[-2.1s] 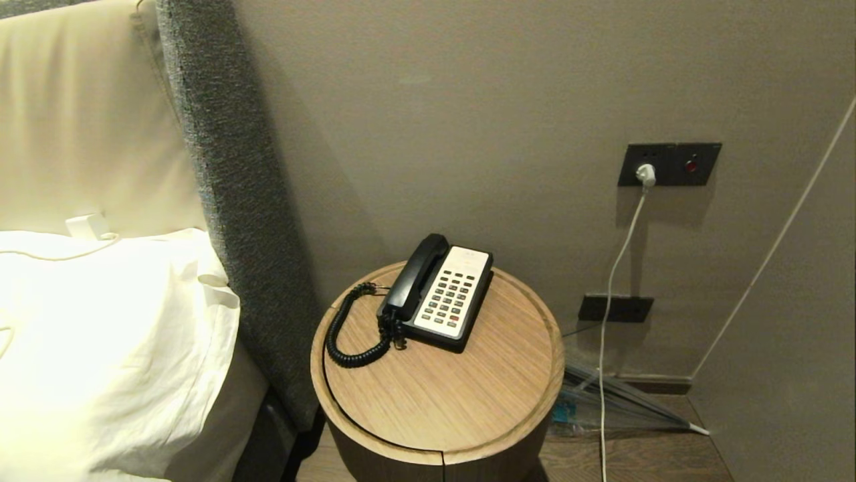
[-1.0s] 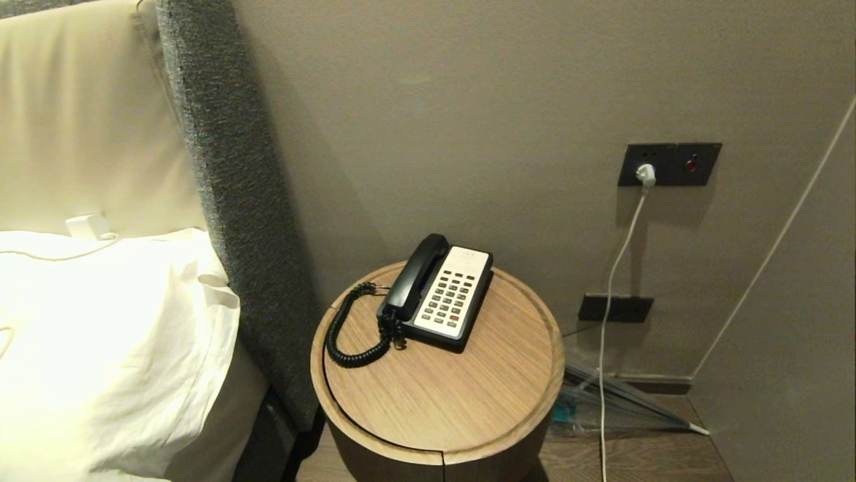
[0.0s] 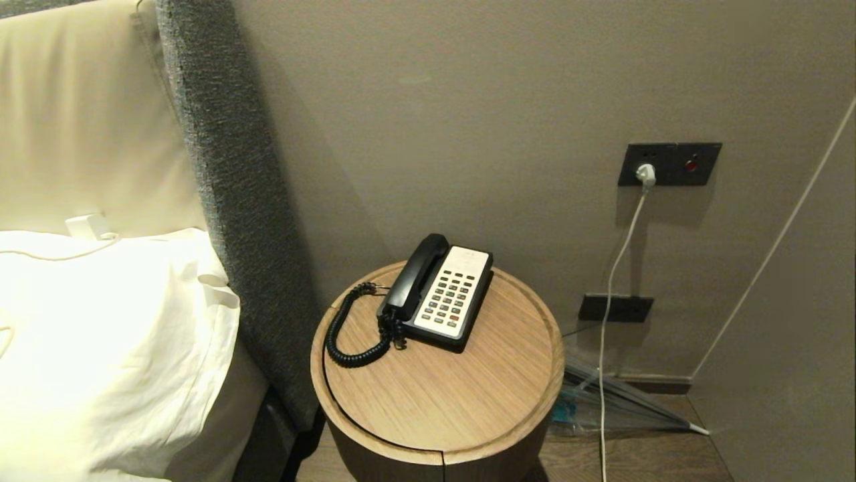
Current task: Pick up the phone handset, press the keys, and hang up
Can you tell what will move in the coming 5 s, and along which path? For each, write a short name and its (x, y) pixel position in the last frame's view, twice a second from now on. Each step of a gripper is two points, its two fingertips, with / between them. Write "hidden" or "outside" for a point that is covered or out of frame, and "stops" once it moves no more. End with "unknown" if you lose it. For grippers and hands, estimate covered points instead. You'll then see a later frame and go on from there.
black phone handset: (415, 277) (415, 277) (415, 277) (415, 277) (415, 277) (415, 274) (415, 268) (412, 256) (409, 245) (406, 236) (404, 228)
phone base with white keypad: (437, 297) (437, 297) (437, 297) (437, 297) (437, 297) (437, 295) (437, 291) (437, 280) (437, 270) (438, 263) (439, 257)

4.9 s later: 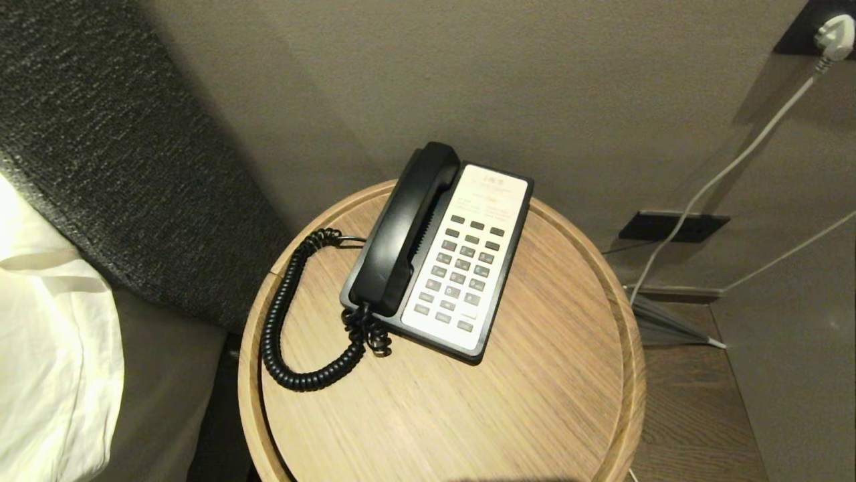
black phone handset: (404, 229) (403, 227) (403, 226) (403, 226) (403, 226) (403, 226) (403, 226) (403, 226) (399, 225) (394, 222) (286, 190)
robot's left gripper: outside outside outside outside (185, 181)/(188, 181) (335, 198)/(353, 206) (346, 193)/(406, 225) (354, 203)/(425, 245) (356, 204)/(427, 246) (374, 216)/(405, 234) (348, 190)/(382, 207)

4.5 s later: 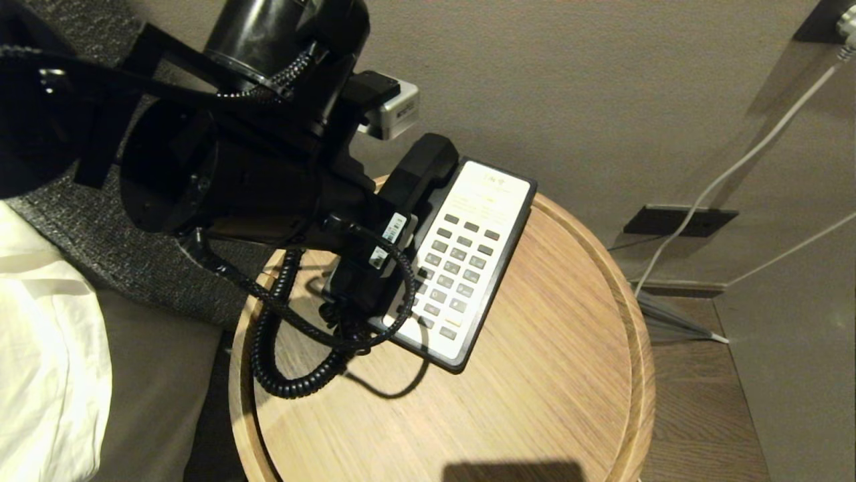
black phone handset: (393, 222) (278, 188) (163, 154) (87, 131) hidden hidden hidden hidden hidden hidden (1, 170)
robot's left gripper: (374, 216)/(405, 234) (345, 187)/(379, 204) (214, 111)/(259, 114) outside outside outside outside outside outside outside outside
robot's right gripper: outside outside outside outside outside outside outside (682, 176)/(682, 176) (495, 194)/(497, 194) (474, 225)/(475, 225) (483, 243)/(485, 243)

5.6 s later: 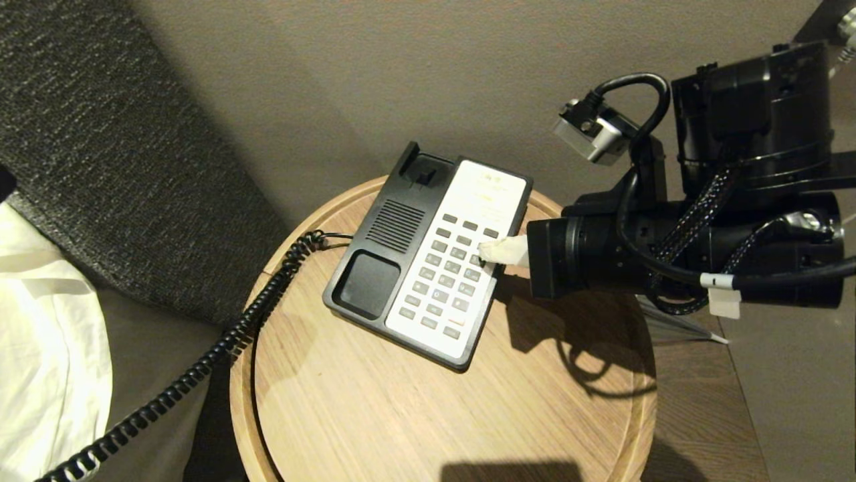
black phone handset: (5, 183) (5, 189) (5, 193) (4, 194) (5, 199) (5, 202) (6, 205) (7, 213) stops
robot's right gripper: (483, 250)/(484, 250) (476, 256)/(477, 256) (473, 258)/(475, 258) (468, 249)/(470, 249) (467, 265)/(469, 265) (467, 272)/(469, 271) (469, 276)/(471, 275) (478, 270)/(480, 270) (478, 275)/(480, 274) (472, 284)/(474, 283) (471, 292)/(473, 291)

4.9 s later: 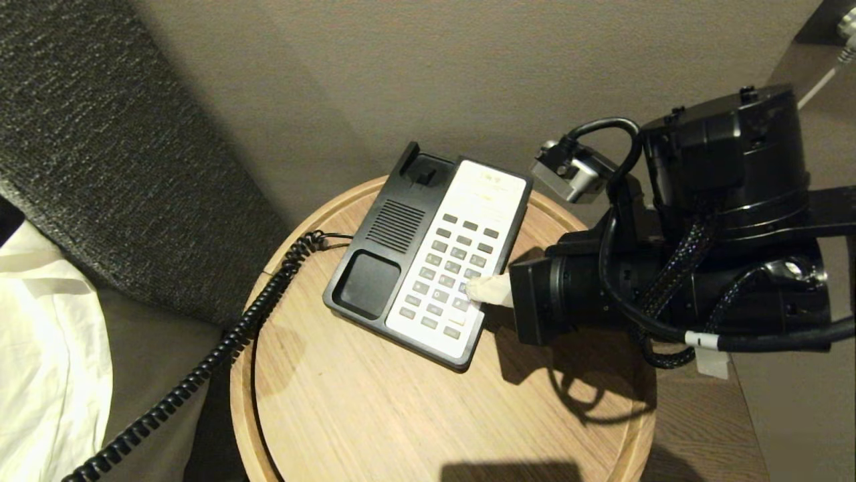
black phone handset: (8, 220) (8, 222) (10, 228) (11, 234) (13, 238) stops
robot's right gripper: (471, 289)/(473, 289) (473, 293)/(474, 293) (472, 293)/(473, 292) (460, 312)/(461, 311) (461, 330)/(463, 329) (459, 332)/(460, 331) (454, 336)/(456, 335) (452, 339)/(454, 338) (457, 327)/(458, 326) (464, 323)/(465, 322) (459, 332)/(461, 332)

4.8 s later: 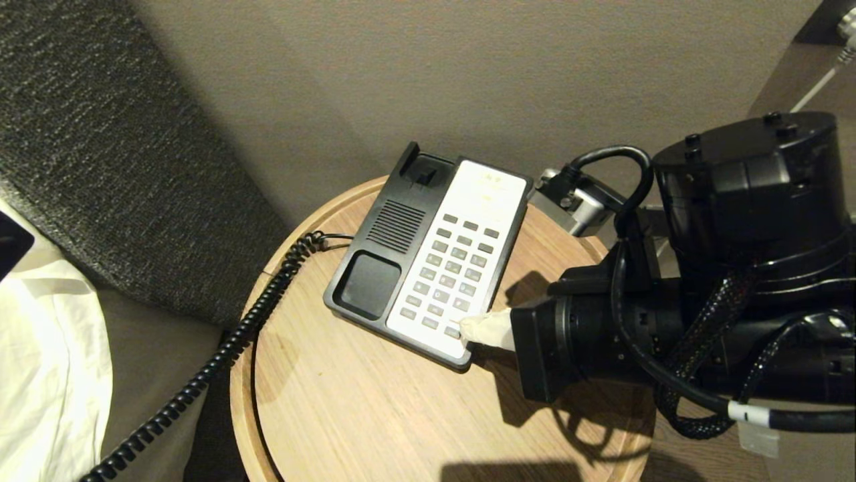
black phone handset: (11, 242) (10, 242) (9, 242) (9, 245) (9, 249) (7, 247) (23, 276) (133, 266) (298, 218) (355, 206) (370, 212)
robot's left gripper: outside outside outside outside outside outside outside (54, 313)/(69, 330) (293, 192)/(332, 203) (329, 176)/(368, 186) (342, 177)/(383, 188)
robot's right gripper: (463, 328)/(465, 327) (453, 338)/(454, 337) (450, 335)/(452, 334) (451, 325)/(453, 325) (452, 322)/(454, 322) (454, 308)/(456, 307) (474, 289)/(476, 288) (580, 249)/(581, 248) (692, 247)/(694, 247) (750, 248)/(751, 248) (763, 252)/(764, 252)

